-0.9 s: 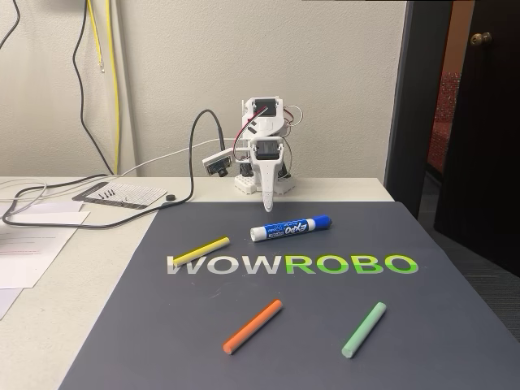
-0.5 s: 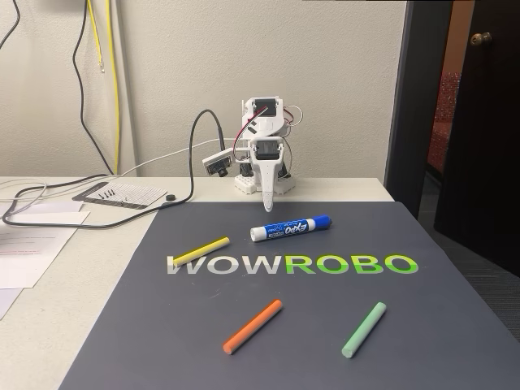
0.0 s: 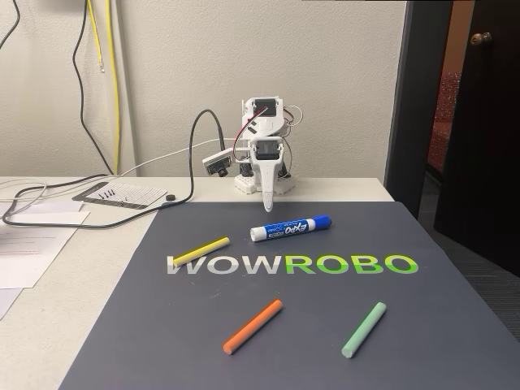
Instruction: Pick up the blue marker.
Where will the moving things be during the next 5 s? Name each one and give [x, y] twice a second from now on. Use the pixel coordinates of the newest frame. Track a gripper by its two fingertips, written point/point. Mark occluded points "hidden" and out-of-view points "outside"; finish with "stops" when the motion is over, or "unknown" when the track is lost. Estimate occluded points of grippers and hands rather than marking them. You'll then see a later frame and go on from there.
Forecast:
gripper: [269, 210]/[269, 210] [269, 210]/[269, 210] [269, 210]/[269, 210] [272, 210]/[272, 210] [275, 199]/[275, 198] [274, 166]/[274, 166] [263, 165]/[263, 165] [261, 169]/[261, 169] [268, 189]/[272, 190] [275, 208]/[281, 212] [275, 220]/[283, 226]

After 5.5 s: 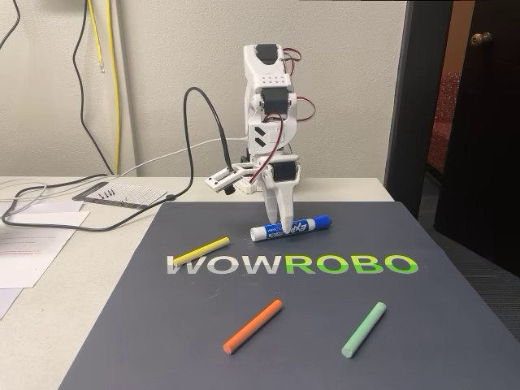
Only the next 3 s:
blue Expo marker: [291, 228] [290, 223] [289, 217] [308, 165] [318, 128] [319, 131] [314, 167]
gripper: [276, 226]/[284, 234] [277, 227]/[280, 230] [279, 220]/[282, 222] [294, 172]/[296, 174] [307, 121]/[307, 118] [306, 148]/[306, 143] [300, 179]/[300, 174]

